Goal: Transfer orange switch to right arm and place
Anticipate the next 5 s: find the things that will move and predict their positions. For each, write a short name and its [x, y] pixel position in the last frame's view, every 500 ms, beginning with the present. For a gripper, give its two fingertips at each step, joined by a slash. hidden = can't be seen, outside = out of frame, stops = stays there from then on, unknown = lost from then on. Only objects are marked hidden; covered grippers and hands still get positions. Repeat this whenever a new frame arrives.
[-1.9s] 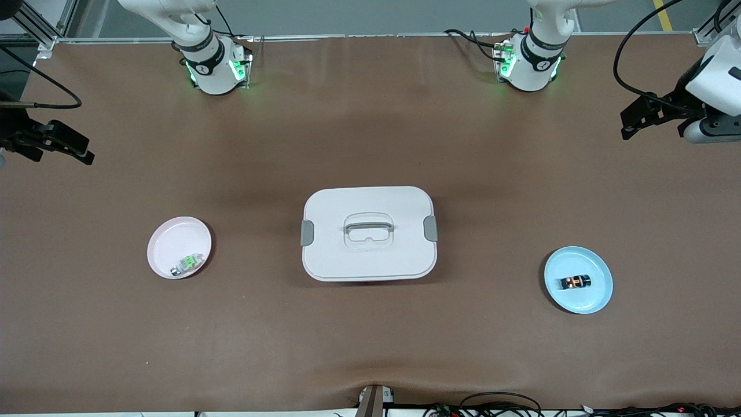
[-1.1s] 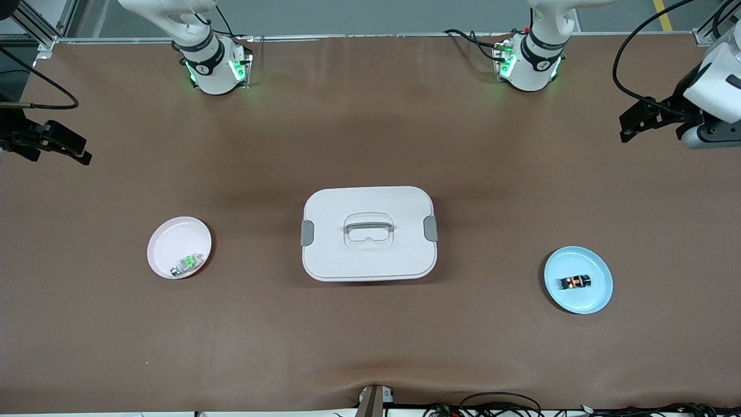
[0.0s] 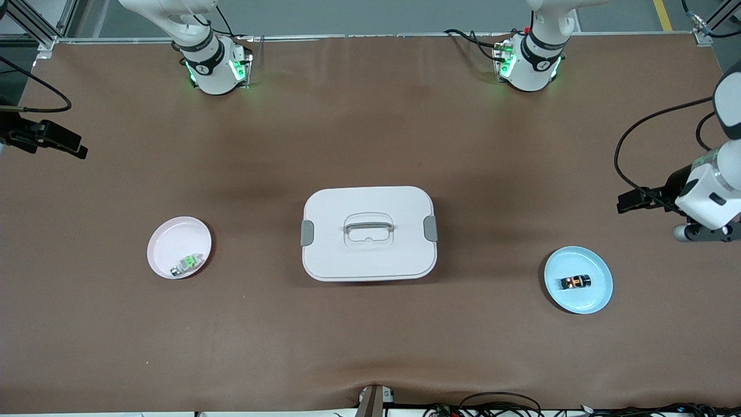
robot's left gripper: [620, 210]/[662, 209] [612, 237]/[651, 236] [596, 249]/[633, 251] [581, 263]/[616, 263] [572, 273]/[605, 272] [566, 279]/[598, 278] [561, 280]/[591, 279] [563, 280]/[594, 279] [561, 282]/[591, 281] [563, 283]/[588, 282] [570, 286]/[593, 284]

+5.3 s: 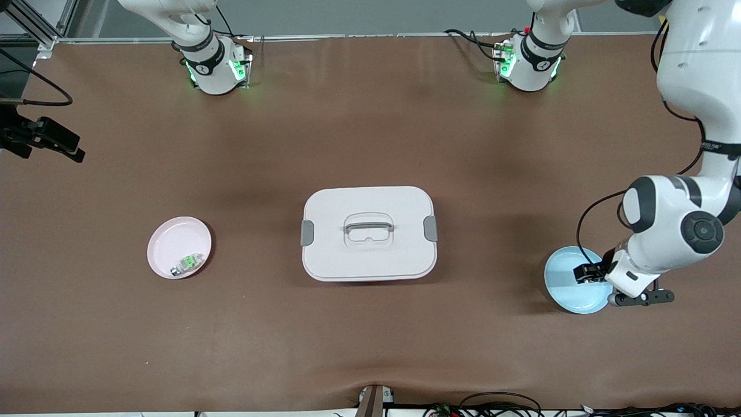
orange and black switch: [589, 277] [578, 256] [537, 236] [493, 217] [452, 203] [420, 194] [414, 192] [410, 192] stops
robot's left gripper: [579, 277]/[603, 275] [566, 258]/[593, 254] [530, 237]/[555, 227] [484, 220]/[506, 205] [442, 200]/[461, 180] [414, 195]/[431, 172] [409, 193]/[426, 170] [405, 194]/[422, 171] [405, 195]/[422, 172] stops
robot's right gripper: [31, 154]/[81, 158] [31, 154]/[80, 158] [28, 156]/[76, 160] [13, 142]/[63, 147] [32, 137]/[75, 141] [83, 136]/[106, 139] [161, 126]/[175, 122] [240, 130]/[252, 122] [298, 144]/[311, 143] [337, 158]/[355, 157] [370, 166]/[393, 161]

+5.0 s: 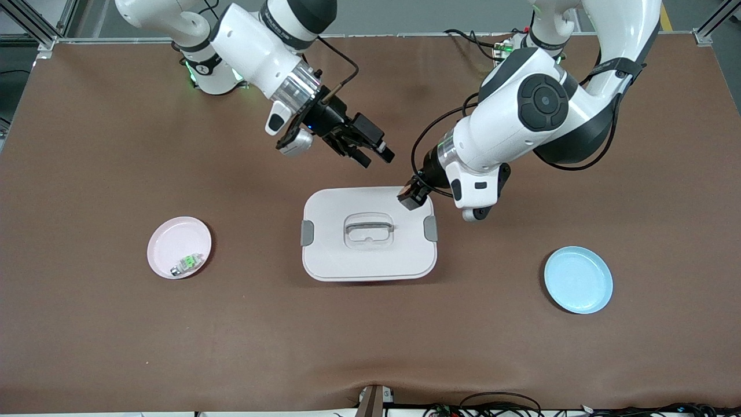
orange and black switch: [408, 196] [406, 195] [405, 195] [404, 193] [402, 192] [401, 192] [400, 191] [399, 191] [352, 193] [306, 194] [259, 196]
robot's left gripper: [403, 199]/[419, 176] [403, 200]/[419, 177] [401, 198]/[417, 176] [400, 198]/[415, 175] [399, 197]/[415, 174] [398, 198]/[414, 175] [398, 198]/[414, 175] [396, 202]/[418, 171] [429, 222]/[448, 190] [498, 238]/[521, 209] [559, 249]/[589, 226]
robot's right gripper: [370, 165]/[392, 161] [380, 181]/[404, 176] [391, 191]/[415, 186] [397, 192]/[421, 187] [398, 191]/[422, 187] [411, 192]/[422, 190] [411, 193]/[421, 191] [409, 196]/[420, 195] [393, 204]/[406, 200] [332, 199]/[347, 193] [247, 194]/[261, 184]

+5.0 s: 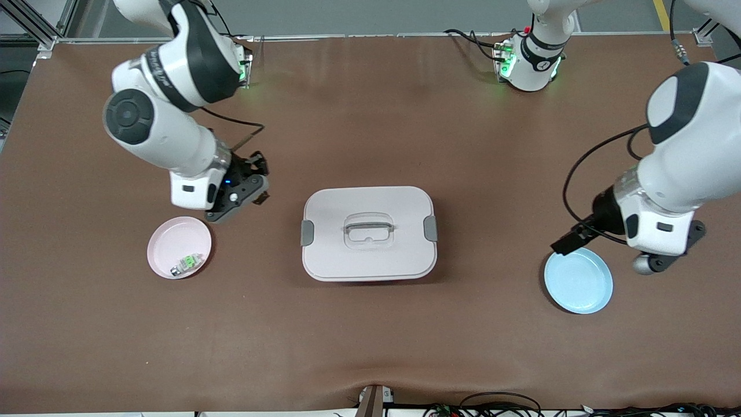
orange and black switch: [261, 196] [196, 204] [167, 218] [162, 224] [164, 229] [169, 235] [174, 238] stops
robot's left gripper: [557, 248]/[587, 225] [617, 245]/[654, 231] [648, 235]/[693, 225] [645, 214]/[695, 205] [629, 180]/[679, 174] [631, 158]/[682, 154] [629, 159]/[680, 155] [630, 159]/[681, 155] [627, 156]/[678, 153] [618, 150]/[667, 148] [613, 148]/[662, 147]
robot's right gripper: [249, 194]/[263, 184] [186, 207]/[196, 192] [157, 227]/[163, 211] [157, 234]/[162, 220] [159, 235]/[165, 222] [166, 242]/[171, 230] [172, 245]/[177, 232] [174, 245]/[179, 233] [168, 251]/[182, 225] [153, 251]/[168, 221] [126, 237]/[153, 214]

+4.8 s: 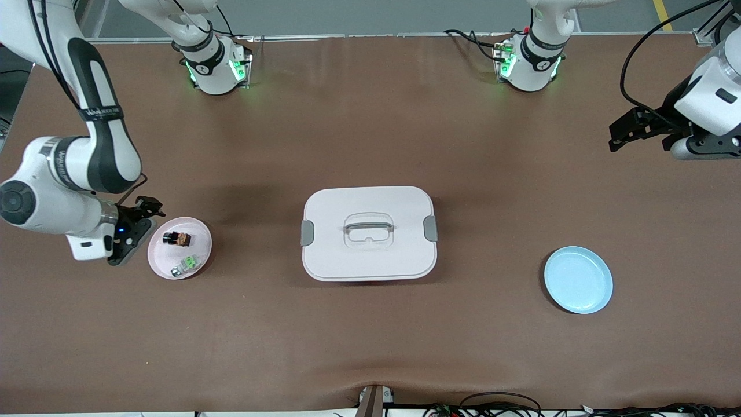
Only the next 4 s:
robot's left gripper: [612, 148]/[661, 147] [618, 147]/[667, 145] [620, 146]/[669, 144] [620, 146]/[669, 144] [621, 145]/[670, 143] [629, 146]/[678, 143] stops
robot's right gripper: [137, 241]/[160, 215] [101, 232]/[136, 216] [66, 208]/[108, 201] [32, 195]/[78, 195] [23, 185]/[71, 184] [20, 174]/[68, 173] [19, 155]/[67, 154] [23, 157]/[70, 156] [28, 150]/[75, 149]

